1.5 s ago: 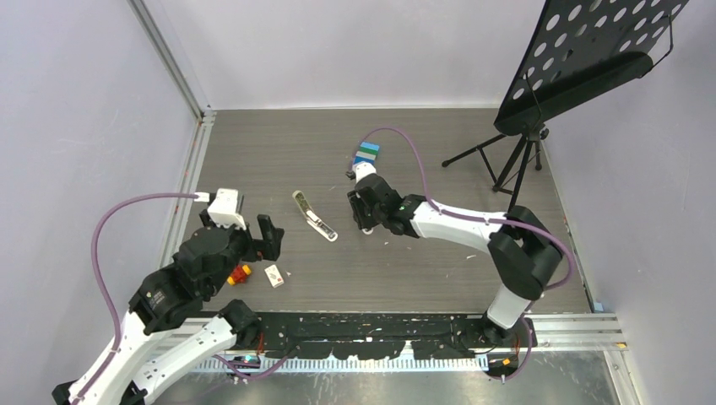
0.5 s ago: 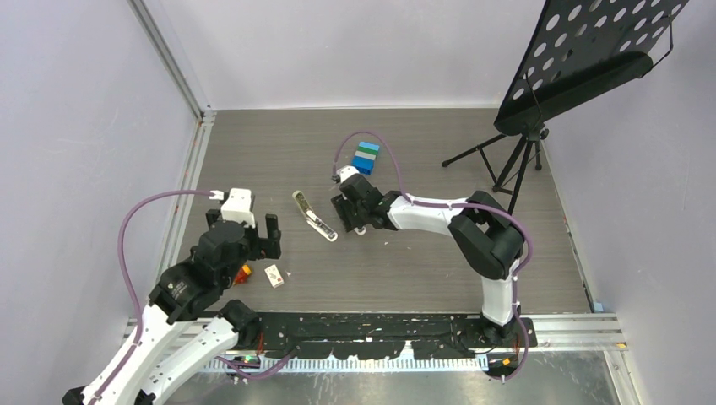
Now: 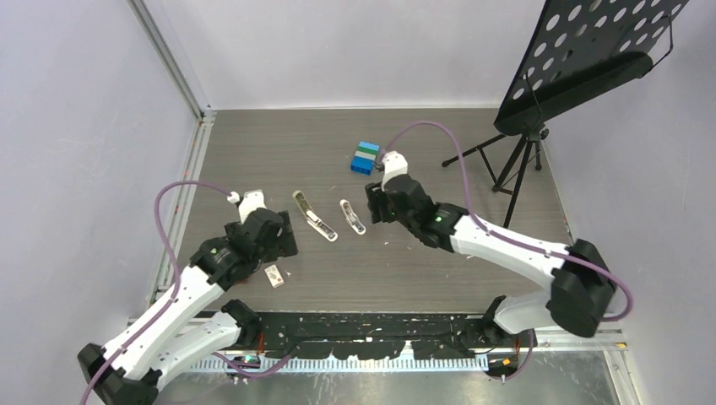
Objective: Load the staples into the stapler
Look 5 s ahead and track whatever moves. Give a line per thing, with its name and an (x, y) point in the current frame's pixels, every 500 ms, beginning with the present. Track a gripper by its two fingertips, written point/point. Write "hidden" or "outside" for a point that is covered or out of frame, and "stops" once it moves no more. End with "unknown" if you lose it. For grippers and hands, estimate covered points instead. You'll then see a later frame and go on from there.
small white staple box: (274, 275) hidden hidden hidden hidden (323, 267) hidden (329, 260) hidden hidden hidden
robot's left gripper: (255, 249)/(290, 241) (256, 277)/(279, 264) (266, 280)/(284, 268) (275, 276)/(285, 269) (295, 271)/(302, 265) (329, 269)/(342, 259) (333, 269)/(347, 258) (308, 258)/(332, 257) (318, 257)/(340, 265) (325, 260)/(343, 268) (326, 258)/(343, 266)
robot's right gripper: (370, 205)/(390, 197) (395, 209)/(416, 204) (396, 205)/(418, 201) (396, 205)/(418, 201) (396, 205)/(418, 201) (396, 205)/(418, 201) (395, 205)/(417, 202) (393, 208)/(415, 204) (392, 210)/(414, 206) (391, 211)/(412, 206) (383, 214)/(404, 208)

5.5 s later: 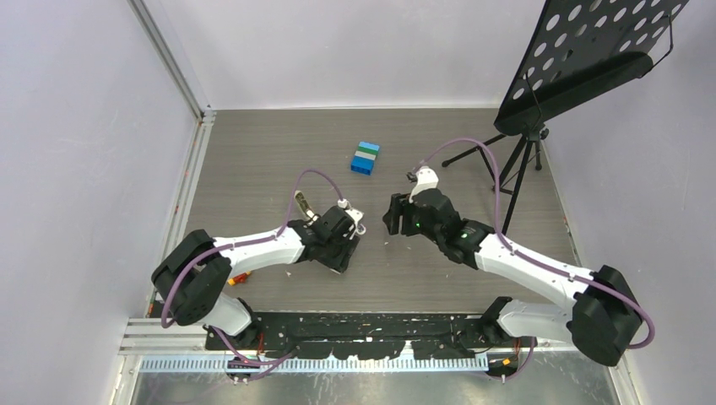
small white staple box: (339, 265) (351, 270) (356, 273) stops
robot's left gripper: (335, 260)/(346, 266) (346, 266)/(354, 272) (352, 270)/(358, 276) stops
robot's right gripper: (386, 217)/(405, 214) (384, 235)/(399, 233) (371, 248)/(381, 248) (368, 257)/(375, 257) (365, 259)/(370, 259) (365, 259)/(368, 259) (366, 259)/(366, 259) (375, 256)/(375, 256) (368, 258)/(373, 257) (365, 264)/(370, 263) (366, 263)/(369, 263)

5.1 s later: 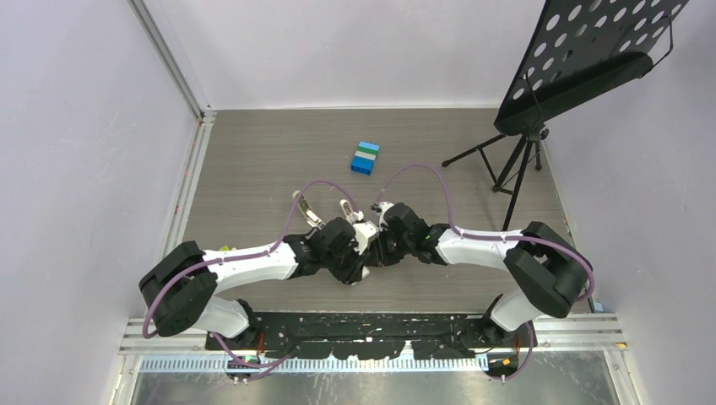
robot's left gripper: (354, 271)/(360, 277) (354, 272)/(360, 278) (354, 272)/(360, 278) (354, 272)/(360, 278) (354, 267)/(362, 275) (331, 266)/(349, 272) (341, 273)/(353, 269) (349, 269)/(357, 265) (353, 268)/(358, 265) stops
robot's right gripper: (366, 264)/(369, 263) (363, 267)/(365, 266) (365, 265)/(366, 265) (365, 265)/(365, 265) (370, 259)/(370, 259) (374, 259)/(374, 259) (377, 259)/(377, 259) (376, 254)/(379, 254) (376, 256)/(381, 255) (375, 259)/(380, 257) (376, 260)/(377, 260)

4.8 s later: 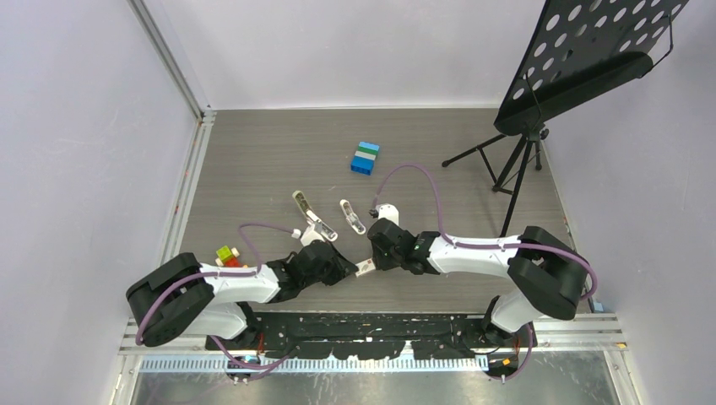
robot's left gripper: (355, 267)/(356, 266) (356, 266)/(356, 266) (354, 268)/(355, 267) (352, 269)/(353, 269) (349, 271)/(351, 270) (330, 266)/(344, 260) (282, 233)/(313, 230) (246, 212)/(286, 221) (247, 215)/(285, 226) (233, 214)/(273, 221) (234, 214)/(274, 221)
robot's right gripper: (375, 260)/(379, 259) (378, 260)/(378, 260) (387, 259)/(387, 259) (392, 259)/(392, 259) (393, 259)/(393, 259) (389, 255)/(396, 253) (384, 257)/(394, 254) (379, 262)/(391, 259) (383, 261)/(391, 259) stops

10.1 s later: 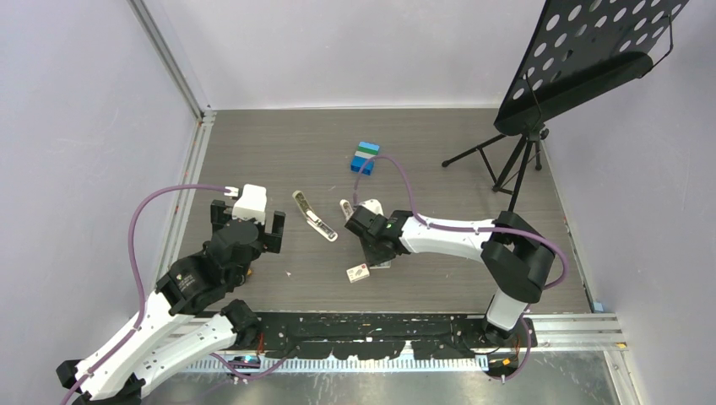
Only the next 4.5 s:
robot's right gripper: (373, 261)/(380, 258) (367, 253)/(376, 250) (369, 256)/(376, 253) (371, 255)/(374, 254) (364, 238)/(367, 237) (353, 214)/(356, 213) (353, 210)/(356, 208) (350, 221)/(353, 218) (345, 215)/(347, 213) (352, 215)/(354, 213)

